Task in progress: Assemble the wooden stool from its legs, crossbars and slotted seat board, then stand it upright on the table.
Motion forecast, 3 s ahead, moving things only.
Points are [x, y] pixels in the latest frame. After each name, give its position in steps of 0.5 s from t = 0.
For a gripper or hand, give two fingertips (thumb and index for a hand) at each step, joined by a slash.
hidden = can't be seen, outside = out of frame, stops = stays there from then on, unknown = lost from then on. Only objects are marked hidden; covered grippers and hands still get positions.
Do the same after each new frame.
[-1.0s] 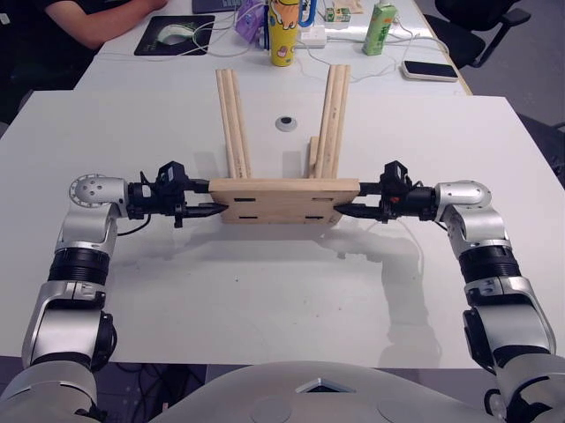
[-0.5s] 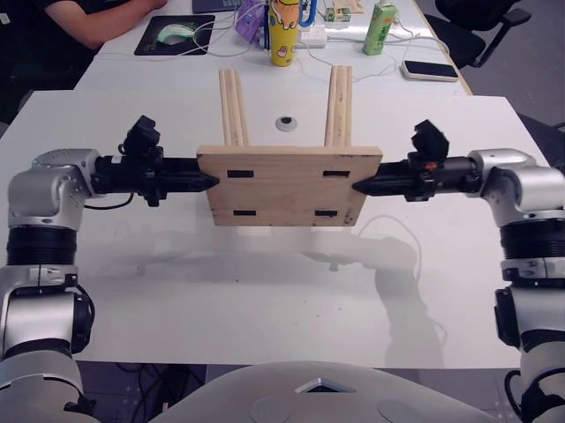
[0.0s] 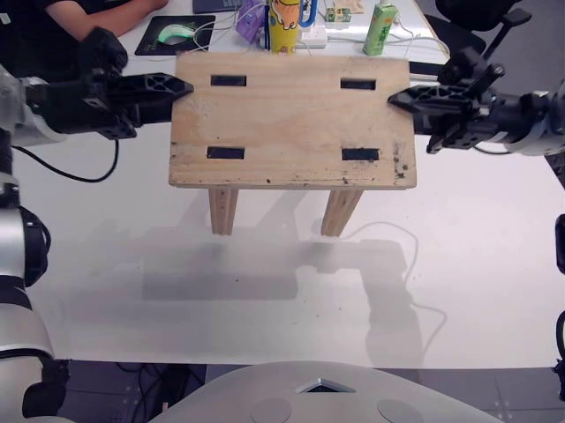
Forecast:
wooden stool: [290, 137] [290, 151] [289, 165] [289, 174] [286, 133] [283, 99] [277, 74]
left gripper: [194, 88]/[195, 107] [194, 186]/[197, 188] [194, 284]/[199, 269] [245, 321]/[245, 302] [245, 250]/[243, 239] [237, 193]/[232, 188] [216, 156]/[210, 152]
right gripper: [387, 100]/[388, 118] [372, 187]/[370, 190] [357, 274]/[353, 262] [317, 278]/[316, 265] [317, 223]/[320, 215] [322, 177]/[326, 173] [331, 147]/[335, 143]
human hand: outside outside outside [176, 4]/[185, 2] [175, 16]/[187, 18] [173, 23]/[188, 28] [172, 24]/[187, 29]

